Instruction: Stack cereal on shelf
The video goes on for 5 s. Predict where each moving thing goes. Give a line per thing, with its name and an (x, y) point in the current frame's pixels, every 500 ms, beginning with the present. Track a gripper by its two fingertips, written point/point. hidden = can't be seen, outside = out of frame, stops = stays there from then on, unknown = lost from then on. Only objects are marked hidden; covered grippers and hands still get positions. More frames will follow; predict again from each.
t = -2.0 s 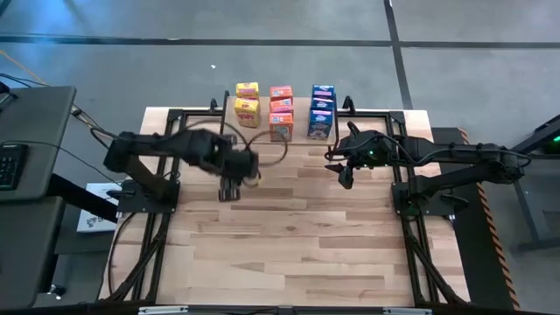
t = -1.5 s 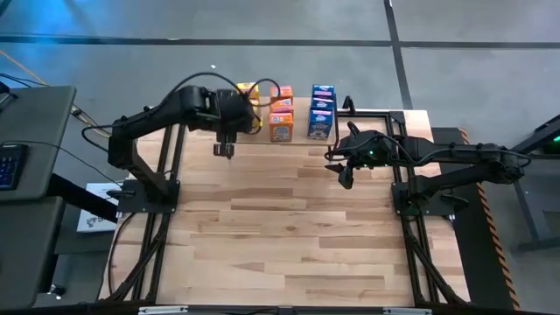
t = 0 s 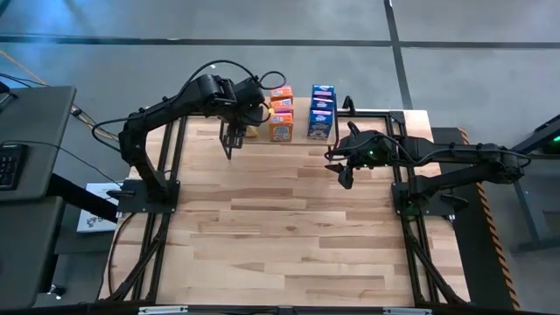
robot's left gripper: (245, 118)/(243, 129) (245, 119)/(243, 129) (246, 119)/(245, 129) (247, 117)/(246, 127) (247, 116)/(246, 127) (247, 112)/(247, 127) (248, 107)/(247, 122) (242, 101)/(244, 117) (233, 116)/(235, 133) (219, 129)/(222, 146) (224, 152)/(226, 168)
robot's right gripper: (325, 166)/(329, 154) (325, 166)/(329, 154) (325, 166)/(329, 154) (325, 166)/(329, 154) (325, 166)/(329, 154) (325, 166)/(329, 154) (325, 166)/(329, 154) (325, 166)/(329, 154) (329, 165)/(332, 152) (345, 176)/(346, 163) (351, 177)/(352, 164)

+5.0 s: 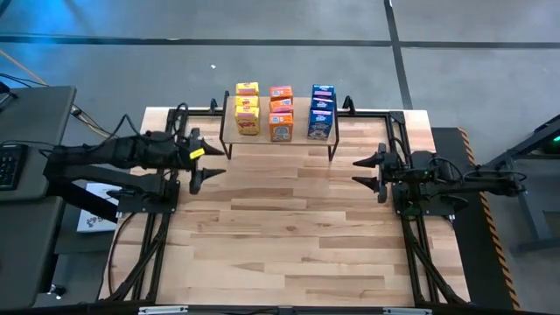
robot's left gripper: (224, 152)/(226, 168) (227, 173)/(226, 188) (224, 178)/(223, 193) stops
robot's right gripper: (351, 177)/(352, 164) (351, 177)/(352, 165) (351, 178)/(352, 165) (351, 177)/(352, 165) (362, 170)/(363, 157) (353, 177)/(353, 165) (349, 178)/(350, 167) stops

